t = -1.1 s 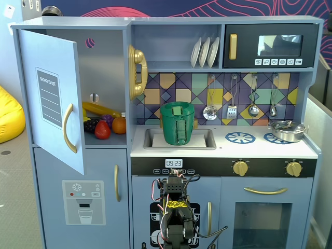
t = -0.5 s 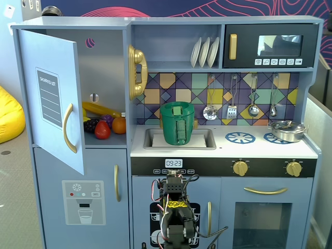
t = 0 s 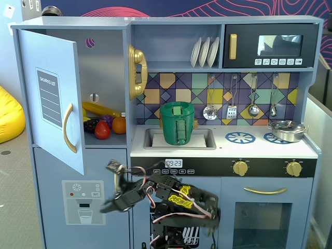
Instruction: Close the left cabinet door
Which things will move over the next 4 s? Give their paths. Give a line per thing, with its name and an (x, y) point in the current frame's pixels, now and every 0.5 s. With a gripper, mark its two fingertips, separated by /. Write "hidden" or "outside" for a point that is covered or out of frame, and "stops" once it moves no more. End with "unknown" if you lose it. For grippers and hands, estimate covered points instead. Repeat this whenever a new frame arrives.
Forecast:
blue cabinet door with shopping list: (53, 96) (53, 96) (53, 96) (60, 95) (71, 90) (75, 87) stops
black robot gripper: (102, 204)/(100, 212) (46, 191)/(45, 199) (33, 172)/(31, 179) (52, 159)/(49, 167) (85, 139)/(81, 145) (104, 131)/(98, 136) (108, 152)/(103, 157) (172, 190)/(172, 199) (175, 197)/(175, 206)

